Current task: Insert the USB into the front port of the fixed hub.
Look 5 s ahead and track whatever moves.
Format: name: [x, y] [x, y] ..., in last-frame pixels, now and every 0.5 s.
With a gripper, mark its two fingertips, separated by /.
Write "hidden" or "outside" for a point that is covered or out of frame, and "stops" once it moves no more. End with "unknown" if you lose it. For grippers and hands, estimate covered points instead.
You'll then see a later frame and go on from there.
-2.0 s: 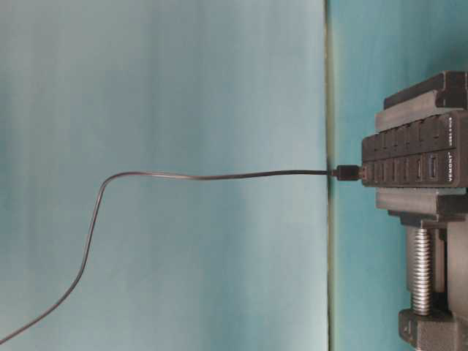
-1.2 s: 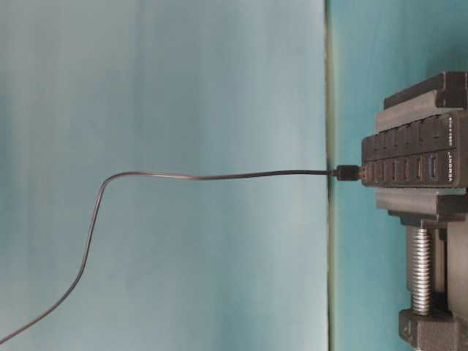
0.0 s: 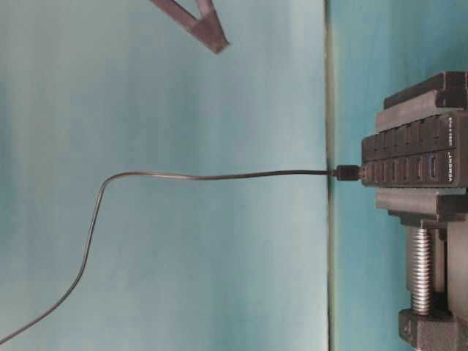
robot's right gripper: [226, 46]/[226, 46] [252, 83]/[252, 83] [274, 112]/[274, 112] [306, 143]/[306, 143] [322, 150]/[322, 150] [321, 152]/[321, 152] [323, 160]/[313, 156] [338, 169]/[313, 160] [328, 182]/[304, 171] [333, 186]/[308, 175] [345, 185]/[319, 174]

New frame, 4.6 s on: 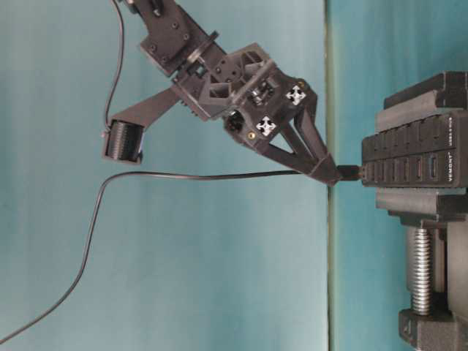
black USB plug: [351, 173] [351, 173] [351, 173] [351, 173] [351, 174] [351, 174] [349, 175] [333, 176] [304, 173] [299, 168] [300, 167]
robot's right gripper: [336, 186]/[311, 175] [348, 185]/[321, 174] [345, 184]/[324, 175] [338, 181]/[330, 177] [335, 183]/[331, 181] [336, 183]/[332, 181] [336, 184]/[332, 182] [316, 183]/[312, 181] [281, 178]/[279, 176] [275, 173]/[273, 171] [272, 175]/[270, 174]

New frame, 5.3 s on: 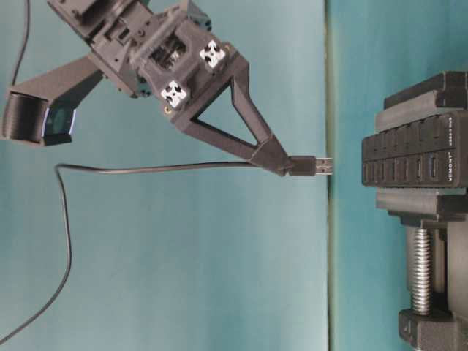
black USB plug: [307, 166] [314, 167] [362, 167] [372, 167] [382, 167] [391, 168] [398, 168] [405, 169] stops
robot's right gripper: [283, 171]/[281, 170] [289, 172]/[287, 172] [336, 175]/[332, 175] [353, 175]/[348, 175] [349, 182]/[344, 182] [366, 175]/[362, 174] [373, 183]/[368, 182] [379, 177]/[375, 177] [381, 178]/[376, 177] [384, 176]/[379, 175] [390, 168]/[385, 168]

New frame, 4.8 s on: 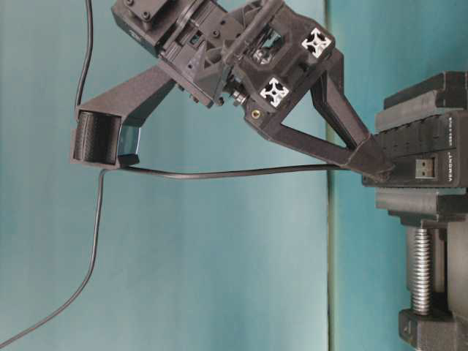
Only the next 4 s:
black USB plug: [406, 168] [407, 169] [409, 169] [412, 169] [416, 169] [418, 168] [421, 168] [424, 168] [427, 167]
robot's right gripper: [390, 168]/[385, 168] [393, 168]/[388, 167] [394, 165]/[389, 164] [388, 167]/[383, 166] [398, 185]/[392, 184] [401, 182]/[394, 181] [412, 167]/[405, 167] [418, 170]/[412, 169] [423, 169]/[416, 168]

